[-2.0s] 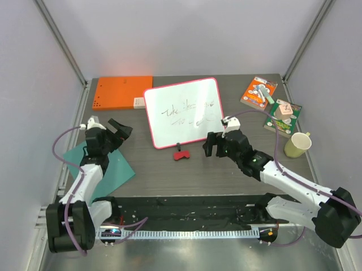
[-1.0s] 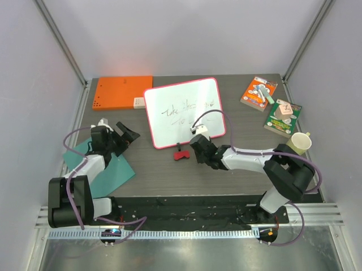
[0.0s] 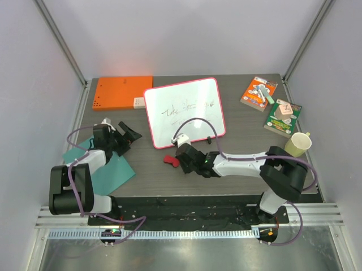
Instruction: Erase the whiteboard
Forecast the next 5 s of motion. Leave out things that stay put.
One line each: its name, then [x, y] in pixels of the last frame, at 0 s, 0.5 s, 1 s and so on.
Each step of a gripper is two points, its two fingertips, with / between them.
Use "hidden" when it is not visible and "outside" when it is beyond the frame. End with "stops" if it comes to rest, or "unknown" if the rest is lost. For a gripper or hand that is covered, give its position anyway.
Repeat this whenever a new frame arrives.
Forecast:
red eraser: [171, 161] [171, 162] hidden [169, 161] [176, 144] [193, 113] [196, 110] [197, 109] [192, 107] [164, 107] [176, 103]
robot's left gripper: [130, 147]/[140, 135] [130, 147]/[140, 135] [131, 147]/[141, 136] [131, 147]/[141, 135] [133, 134]/[143, 123] [142, 116]/[148, 108] [154, 105]/[159, 101] [159, 102]/[159, 102] stops
robot's right gripper: [183, 163]/[183, 163] [169, 165]/[183, 154] [165, 164]/[174, 156] [168, 162]/[171, 159] [175, 150]/[178, 149] [194, 112]/[197, 111] [195, 113]/[199, 112] [199, 111]/[202, 110] [195, 109]/[199, 108] [160, 111]/[163, 110] [187, 101]/[191, 101]

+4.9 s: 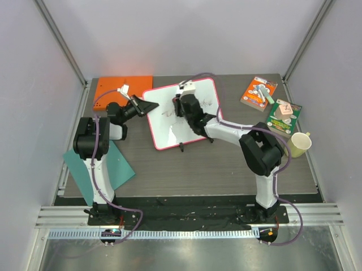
red eraser: [176, 103] [175, 105] [166, 110] [182, 102] [175, 108] [165, 118] [161, 121] [168, 116] [176, 112] hidden hidden
robot's right gripper: [178, 104]/[181, 103] [183, 104]/[186, 104] [161, 116]/[164, 115] [192, 100]/[196, 100] [176, 113]/[179, 112] [171, 118]/[174, 117] [159, 121]/[162, 120] [169, 119]/[172, 118] [177, 117]/[180, 117] [159, 125]/[162, 124] [167, 123]/[170, 122]

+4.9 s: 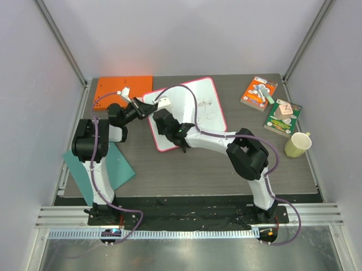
red eraser: hidden hidden hidden [191, 112] [183, 116] [182, 119] hidden hidden hidden hidden hidden
robot's right gripper: [162, 124]/[166, 123] [192, 117]/[195, 117] [172, 123]/[176, 123] [181, 121]/[184, 121] [186, 117]/[190, 117] [180, 121]/[183, 121] [184, 123]/[188, 123] [169, 129]/[172, 128] [194, 123]/[197, 124] [205, 125]/[208, 126] [209, 129]/[213, 129]

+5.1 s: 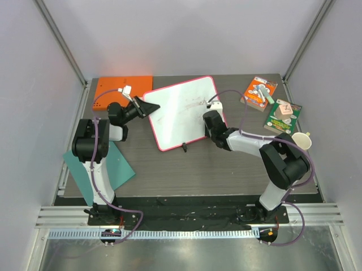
red eraser: hidden [183, 114] [177, 109] [197, 102] [202, 103] [195, 102] [206, 111] [193, 114] [214, 115] [201, 107] [183, 99]
robot's right gripper: [208, 129]/[211, 128] [191, 122]/[195, 121] [172, 108]/[175, 107] [218, 104]/[222, 105] [208, 105]/[212, 105] [191, 102]/[194, 102] [207, 112]/[210, 113] [192, 114]/[195, 114] [216, 112]/[219, 113] [202, 110]/[205, 110] [180, 103]/[183, 103]

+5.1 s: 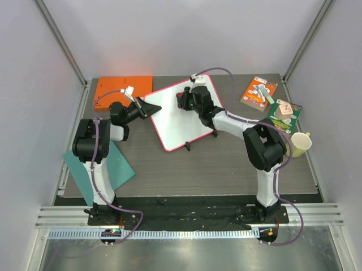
red eraser: [180, 98] [202, 96] [209, 97] [192, 94] [194, 95] [207, 97] [197, 99] [207, 95] [198, 106] [172, 106] [182, 102]
robot's right gripper: [181, 99]/[185, 99] [202, 97]/[205, 97] [213, 100]/[216, 101] [179, 98]/[182, 97] [203, 98]/[206, 99] [206, 102]/[209, 102] [195, 102]/[198, 102] [210, 97]/[213, 98] [198, 110]/[202, 110] [168, 111]/[172, 110] [180, 107]/[184, 107]

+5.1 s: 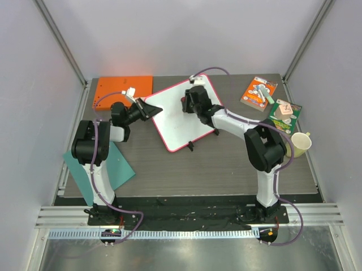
red eraser: [184, 102] [207, 95] [211, 99] [213, 102] [212, 98] [212, 101] [206, 116] [193, 114] [198, 115] [172, 118] [158, 124]
robot's right gripper: [186, 105]/[190, 105] [210, 97]/[213, 98] [212, 105]/[215, 106] [212, 108]/[215, 108] [210, 96]/[213, 97] [212, 102]/[215, 102] [202, 118]/[206, 118] [191, 117]/[195, 117] [202, 116]/[206, 116] [169, 120]/[173, 119] [157, 127]/[160, 126]

